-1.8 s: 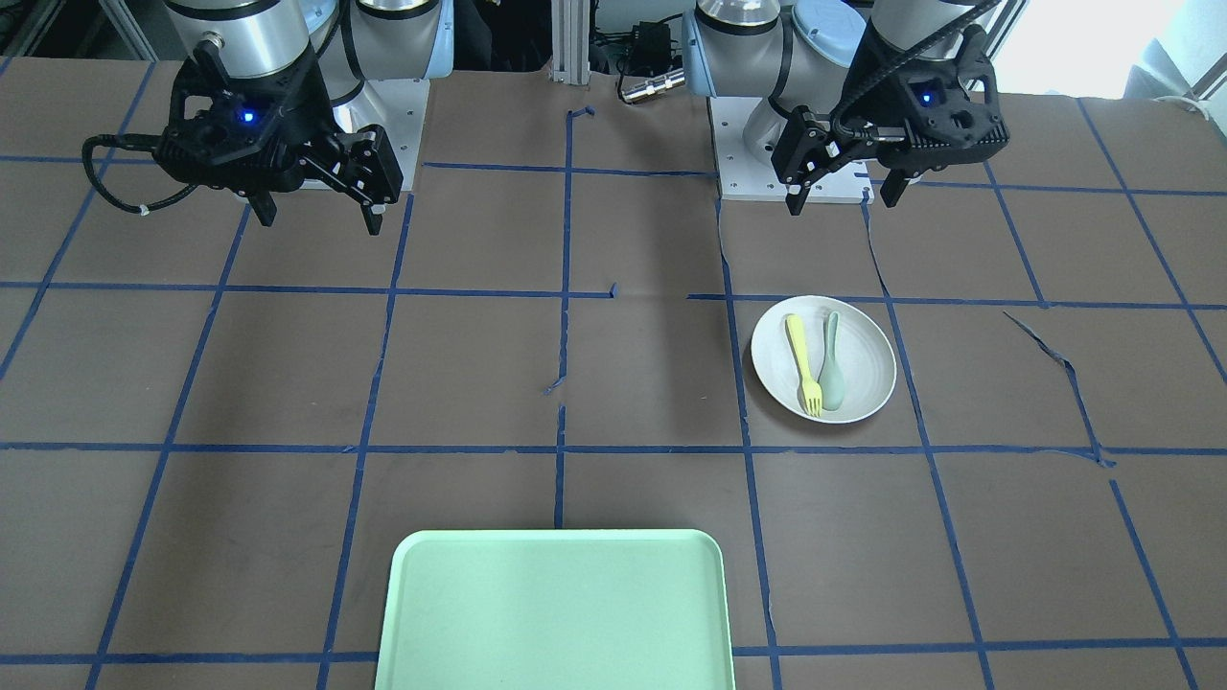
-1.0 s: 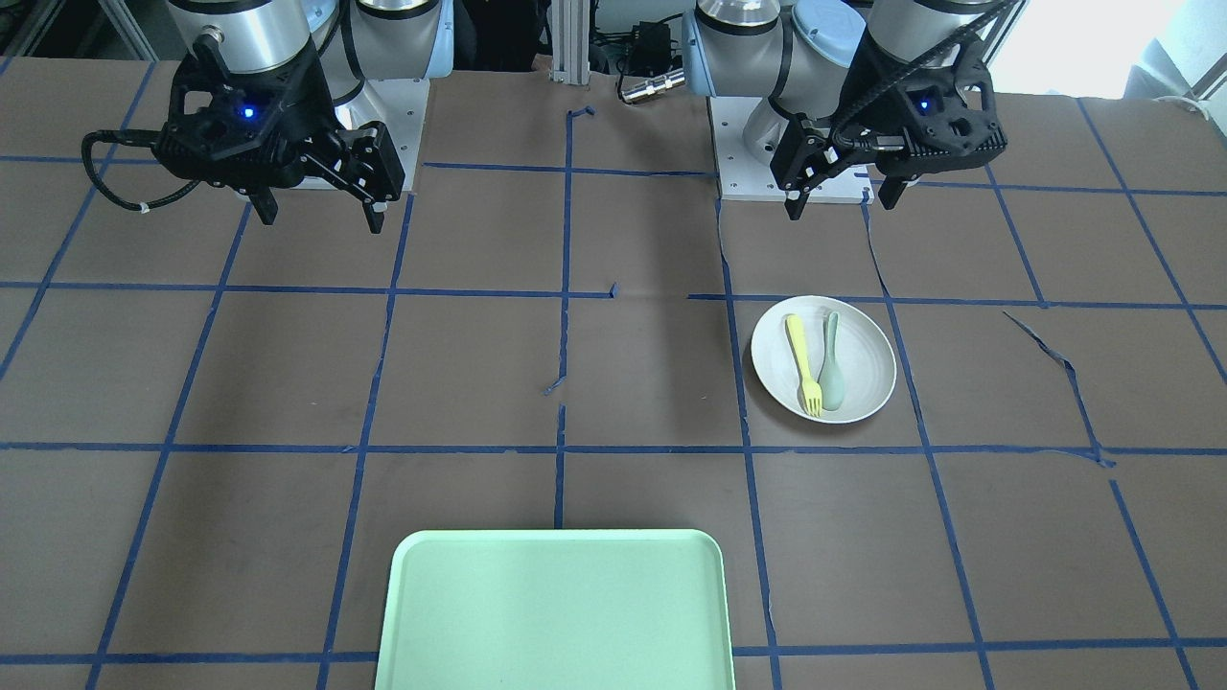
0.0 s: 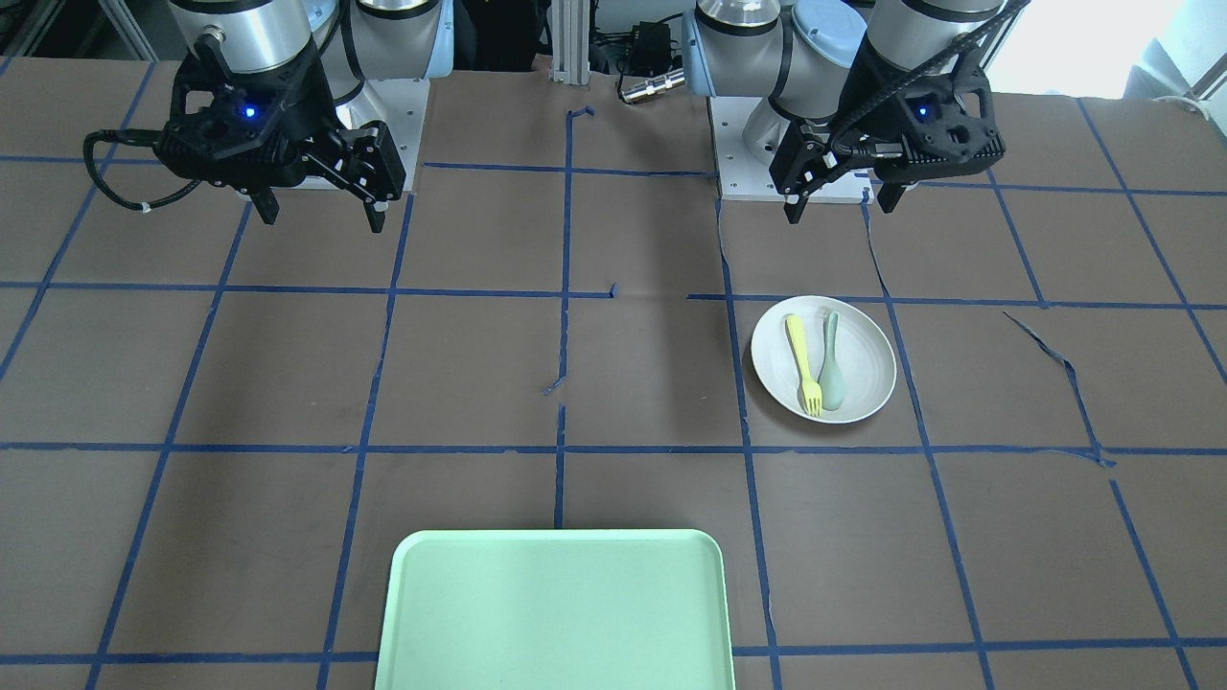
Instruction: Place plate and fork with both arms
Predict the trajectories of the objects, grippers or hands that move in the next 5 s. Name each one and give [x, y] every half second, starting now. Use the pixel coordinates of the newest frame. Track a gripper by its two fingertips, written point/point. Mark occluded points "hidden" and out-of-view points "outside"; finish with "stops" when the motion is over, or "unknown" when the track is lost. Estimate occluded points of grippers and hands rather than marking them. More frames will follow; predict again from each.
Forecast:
white round plate: [822, 358] [822, 358] [822, 358] [822, 358] [822, 358] [820, 372] [817, 388] [781, 444] [713, 516] [619, 598] [583, 622]
yellow plastic fork: [803, 364] [803, 364] [803, 364] [803, 364] [803, 364] [802, 379] [801, 395] [766, 452] [698, 523] [606, 605] [570, 631]
pale green plastic spoon: [832, 360] [832, 360] [832, 360] [832, 360] [832, 360] [830, 371] [828, 384] [792, 438] [727, 508] [638, 590] [604, 616]
robot's left gripper: [878, 208]/[792, 219] [877, 211]/[791, 222] [893, 274]/[816, 282] [932, 345]/[870, 343] [915, 366]/[869, 363] [895, 370]/[880, 369] [886, 385]/[882, 384] [870, 430]/[868, 430] [797, 521]/[794, 520] [707, 599]/[704, 599] [654, 639]/[651, 639]

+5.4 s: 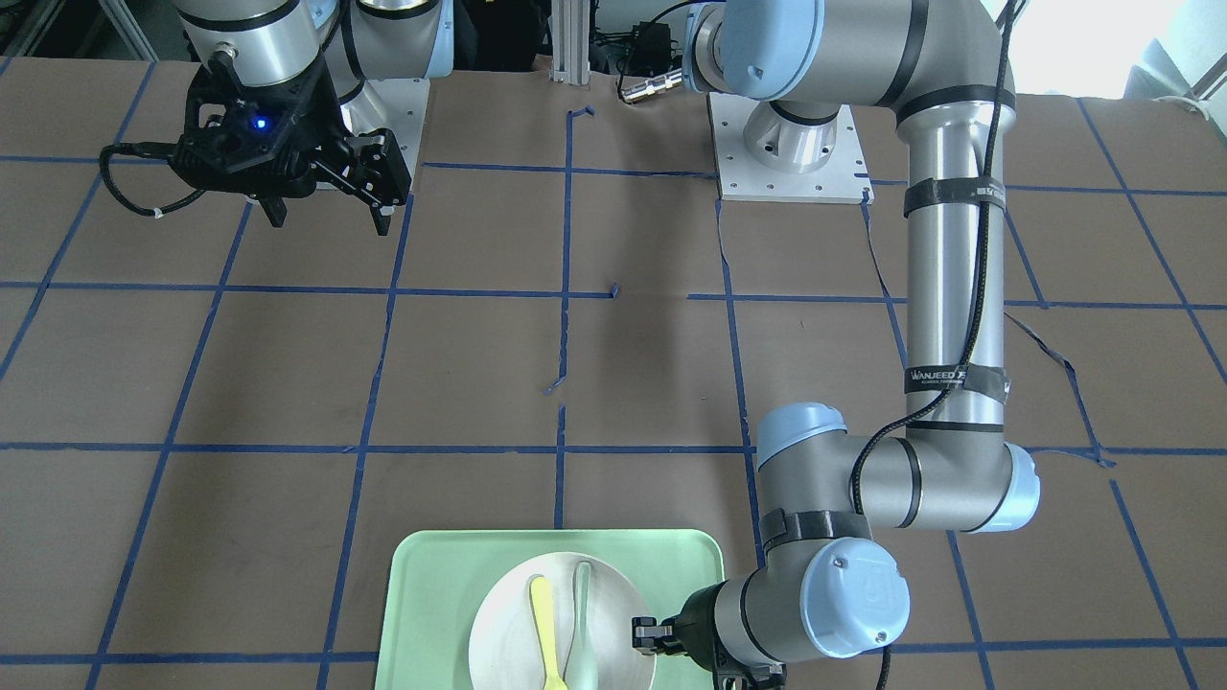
robot's left gripper: [648, 646]/[643, 646] [720, 613]/[667, 611] [829, 453]/[751, 451] [861, 288]/[777, 288] [857, 254]/[771, 252] stops
robot's right gripper: [382, 230]/[286, 222] [382, 230]/[286, 222] [382, 230]/[286, 222] [382, 230]/[286, 223] [386, 247]/[290, 239] [453, 395]/[359, 395] [543, 556]/[458, 555] [563, 617]/[495, 618] [550, 621]/[511, 623] stops

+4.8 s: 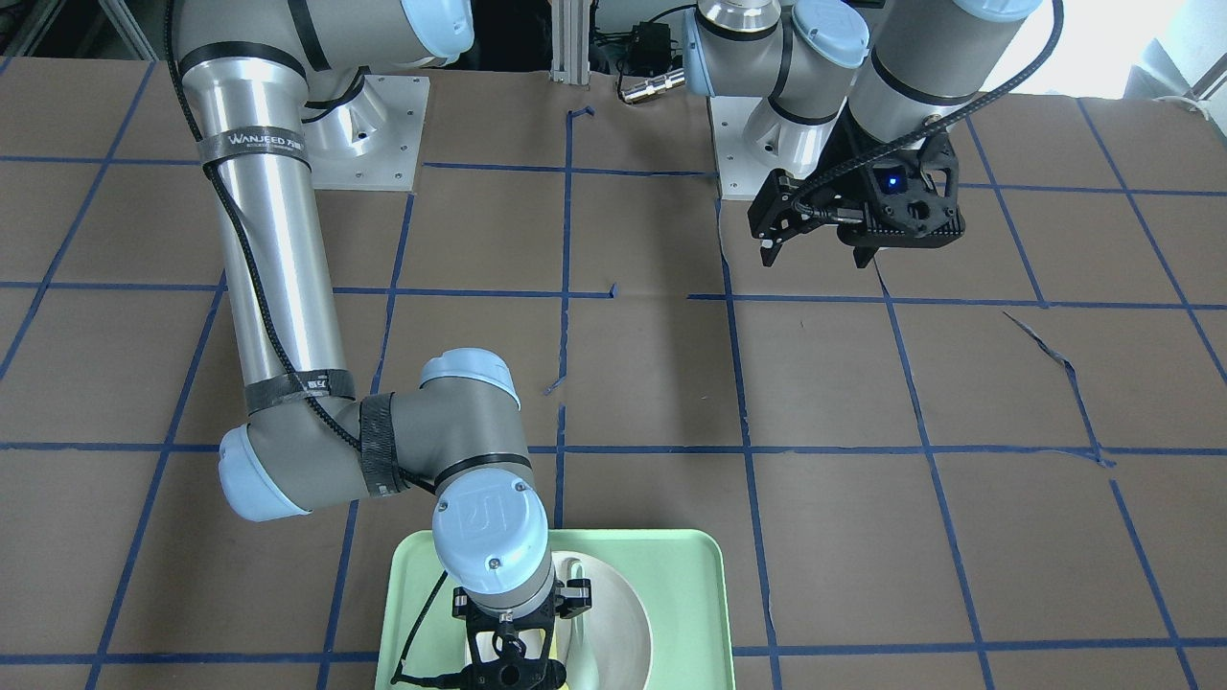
yellow plastic fork: [548, 648] [548, 648] [548, 648] [537, 644] [482, 646] [425, 648] [418, 646] [429, 642] stops
robot's right gripper: [549, 617]/[519, 618] [552, 620]/[522, 622] [558, 615]/[531, 616] [551, 609]/[531, 610] [542, 610]/[522, 612] [452, 622]/[431, 621] [435, 610]/[415, 610] [445, 603]/[415, 603] [431, 531]/[350, 532] [390, 339]/[301, 334] [380, 224]/[286, 218]

